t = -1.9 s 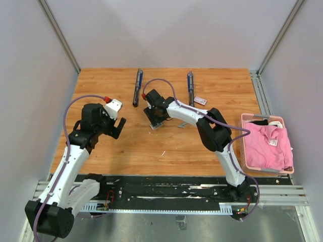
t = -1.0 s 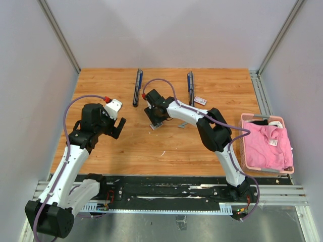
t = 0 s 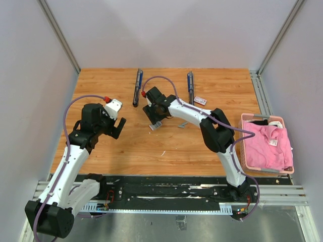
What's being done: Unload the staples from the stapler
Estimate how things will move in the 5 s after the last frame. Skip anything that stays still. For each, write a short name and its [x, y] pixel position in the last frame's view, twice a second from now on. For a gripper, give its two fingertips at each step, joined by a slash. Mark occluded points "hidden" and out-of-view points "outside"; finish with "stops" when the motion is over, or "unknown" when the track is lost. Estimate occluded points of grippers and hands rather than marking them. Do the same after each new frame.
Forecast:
robot's right gripper: [153, 122]/[162, 117] [154, 124]/[163, 119] [154, 125]/[163, 119] [155, 126]/[163, 121] [156, 125]/[162, 121] [154, 126]/[164, 119] [157, 113]/[167, 105] [186, 111]/[194, 103] [187, 122]/[192, 114] [184, 124]/[189, 117] [184, 123]/[188, 117]

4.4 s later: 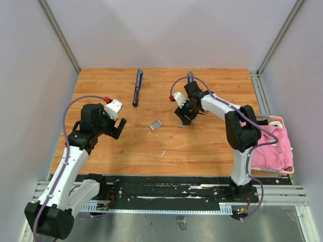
robot's right gripper: [184, 124]/[189, 117] [184, 123]/[189, 117] [181, 118]/[185, 112] [188, 118]/[188, 113] [186, 122]/[185, 117] [185, 125]/[184, 120] [180, 117]/[180, 112] [182, 121]/[182, 118] stops

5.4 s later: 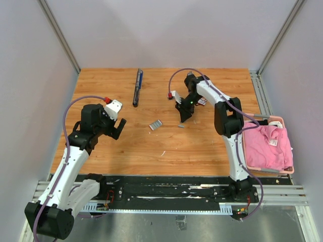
robot's right gripper: [182, 122]/[182, 120] [181, 123]/[182, 121] [181, 122]/[181, 121] [181, 122]/[182, 121] [182, 123]/[182, 122] [182, 124]/[182, 123] [183, 124]/[183, 123] [185, 125]/[185, 122] [188, 127]/[189, 123] [186, 121]/[188, 118] [185, 122]/[187, 119]

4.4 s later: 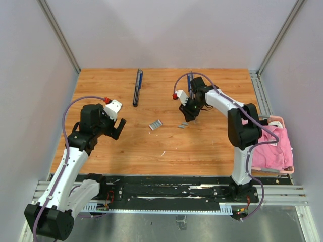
robot's right gripper: [186, 121]/[188, 117] [185, 122]/[187, 119] [185, 122]/[187, 119] [185, 123]/[188, 119] [183, 127]/[186, 123] [183, 126]/[187, 122] [182, 128]/[186, 123] [182, 128]/[185, 124] [183, 128]/[184, 126] [183, 124]/[184, 122] [167, 116]/[168, 115]

